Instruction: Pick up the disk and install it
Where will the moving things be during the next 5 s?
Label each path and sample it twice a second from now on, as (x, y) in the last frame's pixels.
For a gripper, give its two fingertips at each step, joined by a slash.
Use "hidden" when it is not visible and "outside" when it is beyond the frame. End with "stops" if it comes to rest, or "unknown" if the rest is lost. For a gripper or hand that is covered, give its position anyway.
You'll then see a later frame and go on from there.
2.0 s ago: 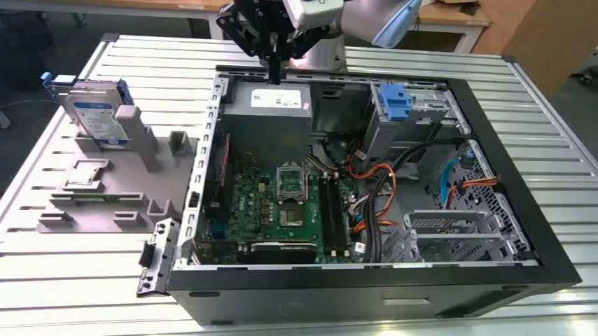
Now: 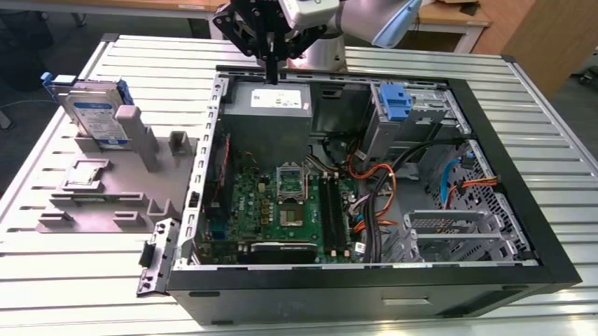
gripper: (275, 81)/(274, 81) (274, 81)/(273, 81) (269, 81)/(269, 81) (269, 81)/(269, 81) (268, 81)/(268, 81) (267, 81)/(267, 81) (265, 81)/(265, 81) (264, 81)/(264, 81) (244, 80)/(243, 80) stops

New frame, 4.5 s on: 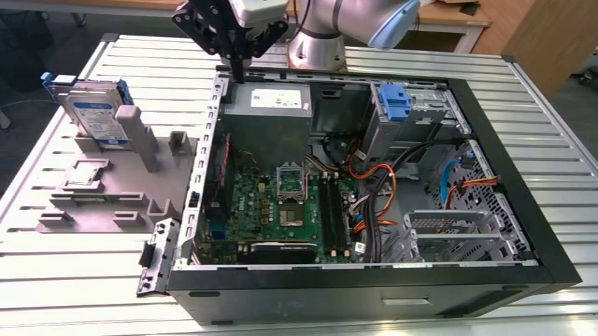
gripper: (243, 80)/(242, 80) (240, 80)/(240, 80) (235, 80)/(234, 80) (233, 80)/(233, 80) (232, 80)/(232, 80) (230, 80)/(230, 80) (228, 80)/(228, 80) (226, 80)/(226, 80) (226, 80)/(226, 80) (225, 80)/(224, 80) (220, 80)/(220, 80)

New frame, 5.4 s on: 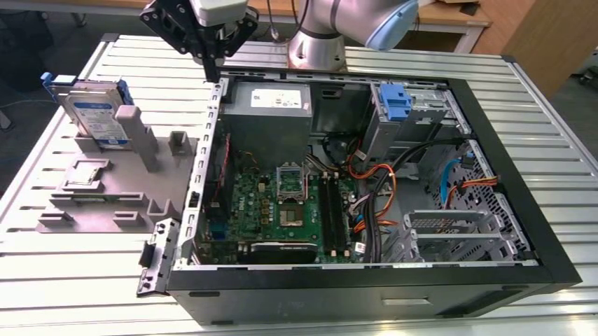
gripper: (218, 80)/(217, 80) (209, 80)/(208, 80) (208, 80)/(208, 80) (207, 80)/(206, 80) (200, 79)/(199, 79) (186, 78)/(186, 78) (174, 77)/(174, 77) (164, 77)/(163, 77) (156, 77)/(155, 77) (148, 77)/(148, 77) (142, 77)/(142, 77)

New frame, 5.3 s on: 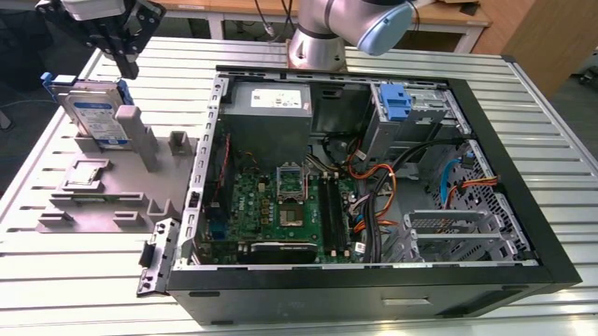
gripper: (137, 76)/(136, 76) (124, 76)/(124, 76) (112, 75)/(111, 75) (100, 74)/(99, 74) (88, 73)/(88, 73) (80, 70)/(80, 70) (75, 67)/(75, 67) (69, 66)/(68, 66) (59, 65)/(59, 65) (61, 61)/(61, 61) (61, 60)/(61, 60)

